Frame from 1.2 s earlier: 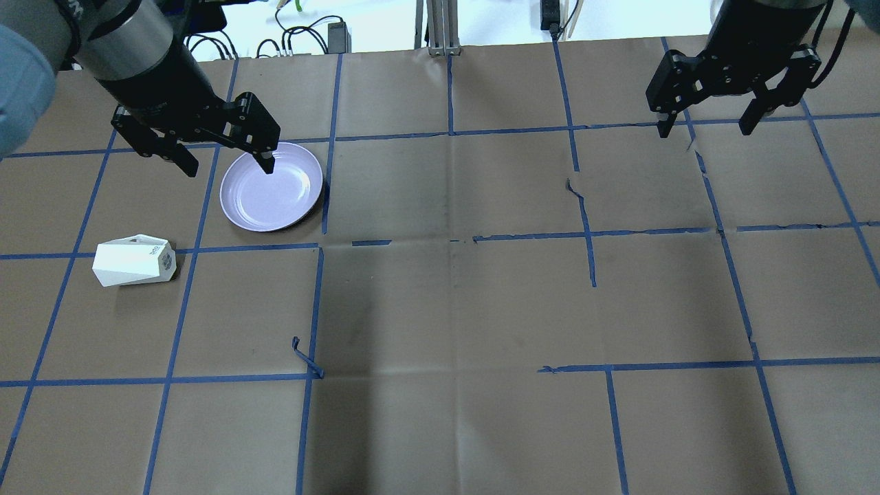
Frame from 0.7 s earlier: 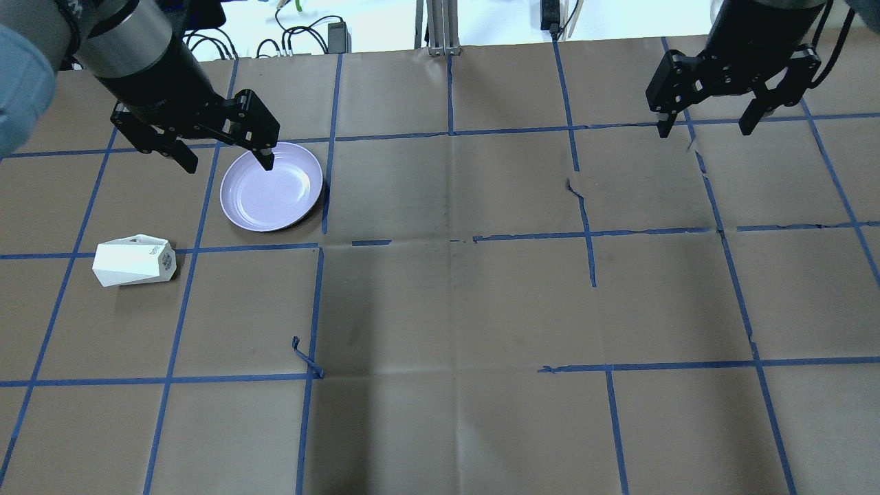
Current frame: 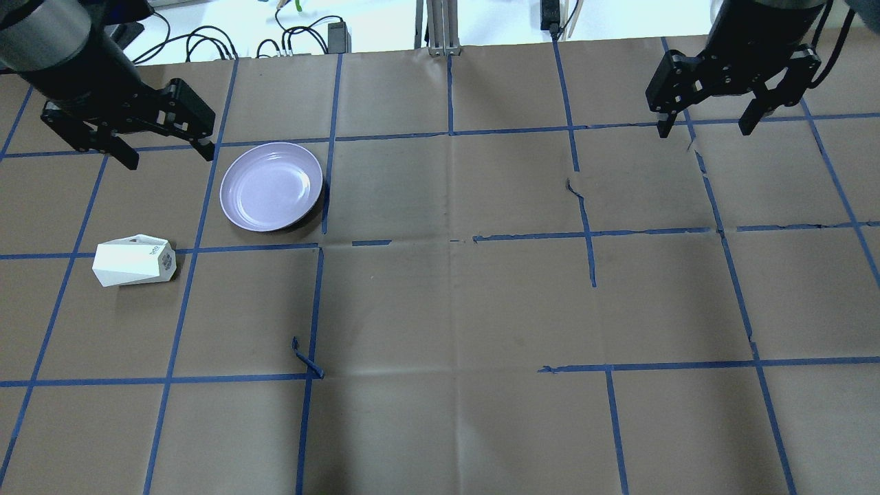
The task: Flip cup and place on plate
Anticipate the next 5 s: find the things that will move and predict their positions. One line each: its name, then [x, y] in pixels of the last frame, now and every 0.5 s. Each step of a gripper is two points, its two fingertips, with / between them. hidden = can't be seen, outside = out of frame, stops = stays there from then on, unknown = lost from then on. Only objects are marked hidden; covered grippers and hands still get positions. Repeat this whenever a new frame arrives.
white faceted cup: [133, 261] [133, 261] [133, 261] [133, 261] [133, 261] [133, 261] [133, 261] [133, 253] [130, 232] [146, 201] [185, 179]
robot's left gripper: [142, 162]/[212, 154] [54, 182]/[117, 174] [7, 209]/[58, 203] [15, 226]/[50, 220] [47, 242]/[69, 234] [79, 258]/[91, 248] [102, 262]/[106, 251] [115, 257]/[117, 251] [113, 229]/[113, 228] [132, 193]/[133, 193] [196, 163]/[197, 163]

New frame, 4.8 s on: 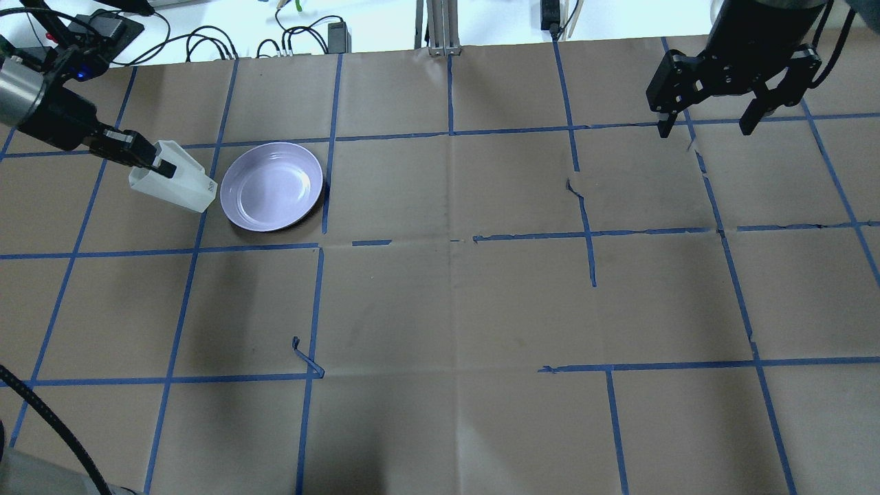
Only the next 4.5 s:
white faceted cup: [173, 179] [206, 180] [240, 181] [268, 182] stops
robot's left gripper: [171, 173]/[172, 173] [235, 153]/[237, 154] [266, 163]/[267, 164] [274, 175]/[278, 177] [252, 169]/[277, 181] [225, 154]/[269, 167] [209, 137]/[266, 144] [223, 138]/[290, 147] [202, 168]/[273, 175] [195, 162]/[265, 161]

